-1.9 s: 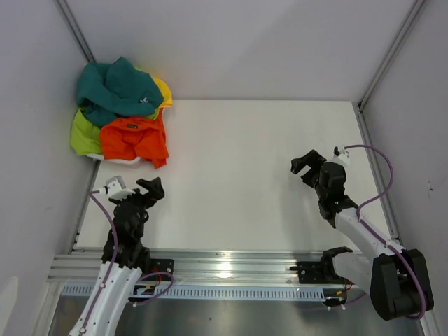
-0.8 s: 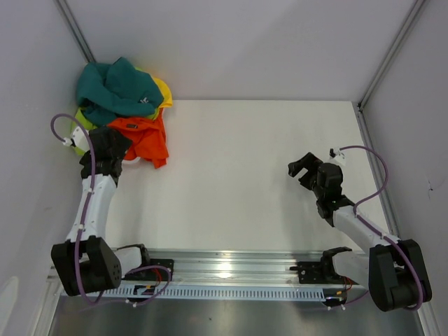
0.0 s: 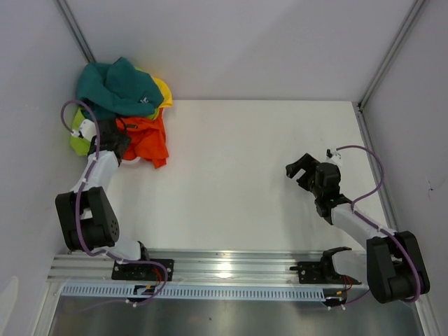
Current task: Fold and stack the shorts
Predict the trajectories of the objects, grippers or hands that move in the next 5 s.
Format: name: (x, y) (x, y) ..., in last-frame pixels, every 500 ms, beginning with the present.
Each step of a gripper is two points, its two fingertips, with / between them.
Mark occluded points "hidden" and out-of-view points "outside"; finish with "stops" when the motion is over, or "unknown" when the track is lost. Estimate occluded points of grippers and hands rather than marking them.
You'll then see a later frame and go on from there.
orange shorts: (136, 140) (138, 134) (161, 121) (168, 100) (167, 85) (189, 114) (248, 160) (272, 169) stops
teal shorts: (116, 91) (116, 90) (106, 92) (100, 93) stops
lime green shorts: (94, 130) (94, 130) (95, 132) (99, 131) (102, 128) (103, 127) stops
yellow shorts: (150, 95) (150, 95) hidden hidden (142, 115) (144, 114) (145, 113) (145, 113) (145, 113) (143, 107) (143, 102)
white plastic basket: (122, 123) (122, 123) (131, 133) (138, 141) (141, 145) (141, 146) (141, 146) (141, 146) (141, 146) (128, 129) (123, 121)
robot's left gripper: (118, 153)/(124, 141) (117, 133)/(117, 133) (151, 74)/(151, 74) (172, 67)/(172, 67) outside (167, 47)/(167, 47) (261, 117)/(265, 117) (212, 138)/(236, 134) (187, 181)/(208, 175) (173, 161)/(191, 151) (171, 130)/(186, 118)

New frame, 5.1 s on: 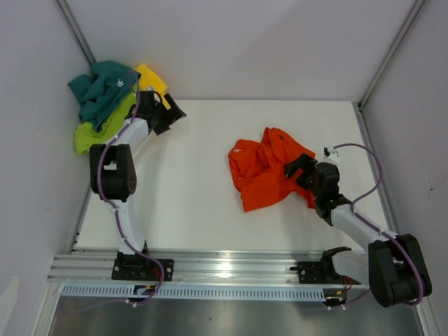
orange shorts: (272, 169) (272, 169) (274, 170) (281, 173) (284, 177) (285, 178) (286, 178) (284, 178) (258, 172) (235, 168) (227, 172)
robot's left gripper: (170, 128)/(185, 116) (186, 140)/(204, 131) (197, 156)/(217, 151) (220, 172)/(241, 171) (244, 155)/(265, 156) (267, 145)/(285, 143) (270, 166)/(285, 161) (285, 162)/(285, 162) (226, 98)/(226, 98) (203, 157)/(203, 157) (185, 175)/(185, 175)
robot's right gripper: (285, 165)/(302, 174) (286, 162)/(304, 169) (289, 166)/(297, 169) (321, 167)/(321, 167) (329, 174)/(329, 174) (327, 176)/(327, 176) (326, 179)/(326, 179) (325, 178)/(325, 178) (297, 165)/(297, 165) (288, 180)/(288, 180) (284, 180)/(300, 184)

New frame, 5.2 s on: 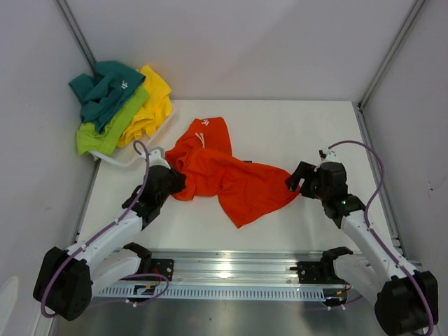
robot's left gripper: (184, 176)/(184, 176) (183, 175)/(183, 175) (183, 175)/(183, 175) (184, 175)/(184, 175) (184, 179)/(184, 179) (169, 196)/(184, 188) (157, 171)/(175, 159) (171, 180)/(185, 169) (176, 182)/(188, 171) (179, 177)/(186, 170) (178, 167)/(178, 167)
robot's right gripper: (286, 181)/(303, 185) (285, 189)/(299, 193) (280, 190)/(293, 193) (276, 189)/(285, 192) (281, 192)/(281, 192) (289, 202)/(289, 202) (288, 210)/(288, 210) stops

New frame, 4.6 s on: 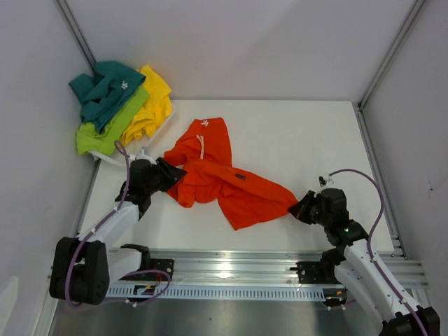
orange shorts: (220, 176) (219, 174) (212, 176) (205, 178) stops
robot's left gripper: (180, 177)/(185, 172) (173, 151)/(173, 151) (162, 158)/(162, 158) (155, 186)/(168, 181) (153, 183)/(167, 176) stops
robot's right gripper: (289, 209)/(289, 209) (289, 203)/(289, 203) (299, 194)/(299, 194) (289, 194)/(294, 196) (275, 197)/(283, 199) (266, 191)/(274, 192) (266, 184)/(274, 184) (267, 188)/(278, 190) (264, 188)/(269, 189) (259, 170)/(259, 170) (259, 169)/(259, 169)

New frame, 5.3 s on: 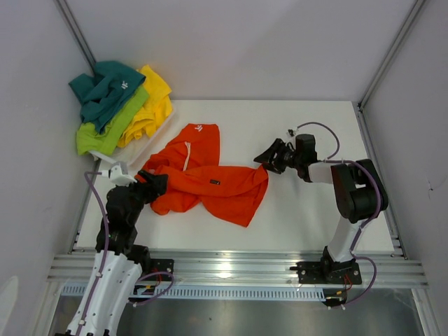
robot's left gripper: (152, 182)/(166, 175) (152, 182)/(166, 175) (152, 182)/(166, 175) (146, 177)/(162, 169) (165, 175)/(181, 172) (205, 173)/(221, 181) (231, 173)/(244, 190) (244, 178)/(253, 195) (244, 181)/(245, 183) (246, 182)/(246, 182) (250, 176)/(250, 176)
robot's right gripper: (255, 160)/(260, 165) (259, 173)/(266, 177) (261, 183)/(264, 184) (262, 186)/(262, 186) (259, 170)/(259, 170) (259, 162)/(259, 162) (257, 168)/(257, 168) (256, 168)/(256, 168) (256, 168)/(256, 168) (258, 157)/(265, 164) (261, 162)/(272, 164)

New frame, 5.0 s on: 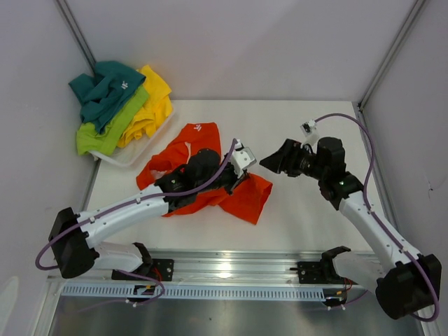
robot's left gripper: (250, 176)/(250, 176) (249, 180)/(249, 180) (248, 180)/(248, 180) (248, 178)/(248, 178) (247, 179)/(247, 179) (249, 179)/(249, 179) (247, 177)/(249, 179) (200, 146)/(219, 152) (173, 177)/(195, 175) (152, 177)/(175, 169) (159, 190)/(178, 182)
robot's right gripper: (261, 162)/(272, 164) (264, 174)/(273, 168) (254, 188)/(262, 177) (251, 191)/(260, 183) (251, 191)/(264, 180) (253, 189)/(262, 182) (262, 181)/(262, 181) (264, 206)/(264, 206) (264, 224)/(264, 224) (273, 219)/(273, 219) (277, 217)/(277, 217)

